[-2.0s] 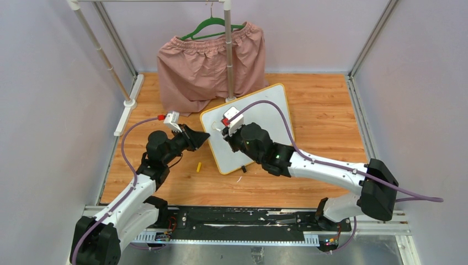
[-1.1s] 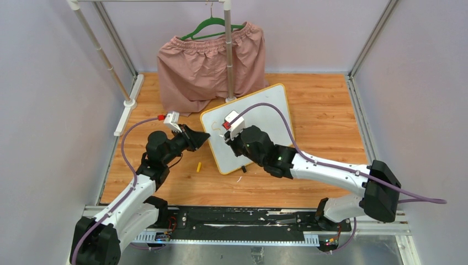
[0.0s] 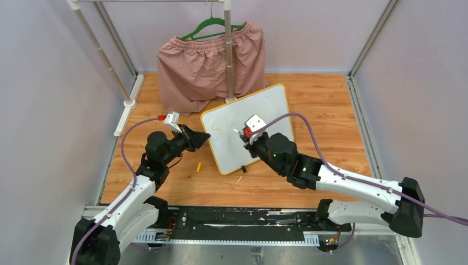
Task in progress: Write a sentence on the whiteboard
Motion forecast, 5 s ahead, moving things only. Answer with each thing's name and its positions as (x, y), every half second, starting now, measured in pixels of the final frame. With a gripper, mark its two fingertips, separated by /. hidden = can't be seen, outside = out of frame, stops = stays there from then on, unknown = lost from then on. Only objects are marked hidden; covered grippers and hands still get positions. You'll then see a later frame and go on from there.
white marker pen: (241, 135) (240, 132) (238, 129) (236, 130) (234, 130) (233, 131) (233, 134) (234, 135) (232, 132) stops
robot's right gripper: (241, 134)/(243, 133) (241, 130)/(242, 129) (238, 127)/(239, 127) (237, 127)/(239, 126) (232, 129)/(233, 128) (232, 130)/(233, 129) (233, 133)/(234, 132) (233, 134)/(234, 133) (232, 130)/(233, 129) stops

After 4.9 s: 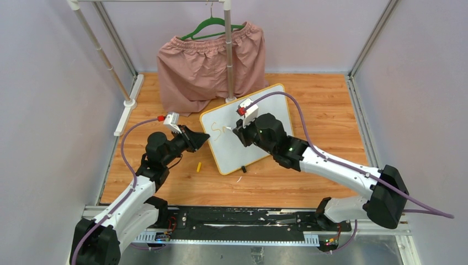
white marker pen: (235, 130) (236, 132) (236, 132) (237, 128) (239, 130) (242, 131) (246, 128) (247, 122) (245, 121) (244, 123) (243, 126)
robot's right gripper: (235, 129)/(236, 128) (237, 132)/(238, 132) (235, 130)/(236, 129) (237, 126)/(238, 125) (240, 128)/(241, 127) (242, 130)/(243, 130) (247, 125)/(248, 124) (248, 119)/(250, 118) (245, 118)/(247, 118) (243, 123)/(245, 122) (242, 123)/(243, 123)

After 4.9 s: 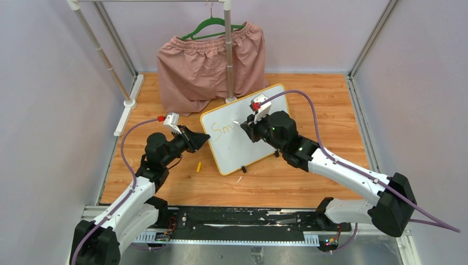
white marker pen: (243, 126) (242, 125) (244, 128) (244, 129) (245, 131) (246, 131) (247, 129) (248, 127) (248, 126) (251, 128) (254, 131)
robot's right gripper: (242, 124)/(243, 123) (242, 123)/(243, 122) (245, 126)/(246, 125) (244, 127)/(245, 126) (244, 128)/(245, 127) (246, 131)/(247, 130) (247, 117)/(248, 116) (247, 116)/(248, 115) (248, 121)/(249, 120) (250, 128)/(252, 127) (253, 129)/(255, 128)

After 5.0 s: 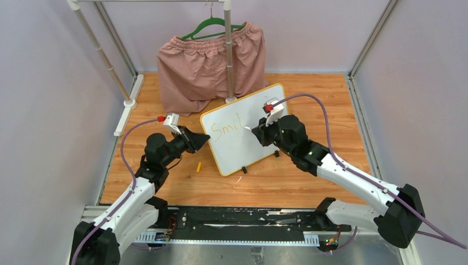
robot's right gripper: (254, 129)/(255, 128) (255, 122)/(257, 121) (253, 120)/(254, 119) (252, 122)/(253, 121) (252, 122)/(253, 122) (255, 123)/(256, 122) (255, 122)/(257, 122) (257, 120)/(258, 119) (255, 118)/(256, 118) (252, 121)/(253, 120) (253, 124)/(254, 123)

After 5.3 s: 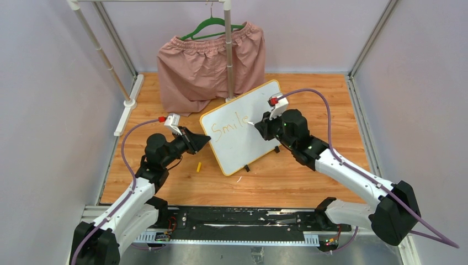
white marker pen: (257, 125) (263, 123) (268, 129) (267, 129) (262, 125) (262, 123) (261, 125) (261, 125) (264, 123) (271, 116) (267, 111)
robot's right gripper: (256, 124)/(258, 123) (261, 121)/(263, 121) (269, 127)/(271, 126) (267, 127)/(268, 127) (262, 123)/(264, 123) (262, 122)/(263, 121) (261, 122)/(262, 122) (261, 122)/(262, 122) (259, 125)/(260, 125) (272, 115)/(273, 115) (266, 107)/(267, 107)

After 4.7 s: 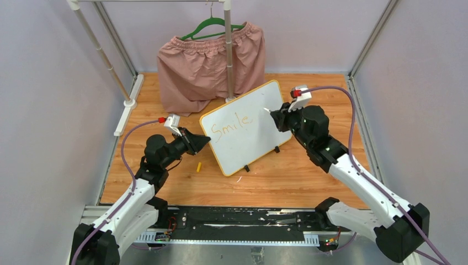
white marker pen: (273, 114) (265, 109) (264, 111) (263, 112) (265, 119) (268, 118) (268, 116) (266, 115) (266, 116) (267, 115) (266, 110)
robot's right gripper: (272, 112)/(274, 111) (265, 107)/(266, 107) (263, 108)/(264, 107) (263, 110)/(264, 109) (265, 117)/(266, 117) (269, 116)/(270, 116) (267, 113)/(269, 112) (266, 113)/(267, 113) (267, 116)/(268, 115) (268, 113)/(269, 112) (266, 108)/(267, 108)

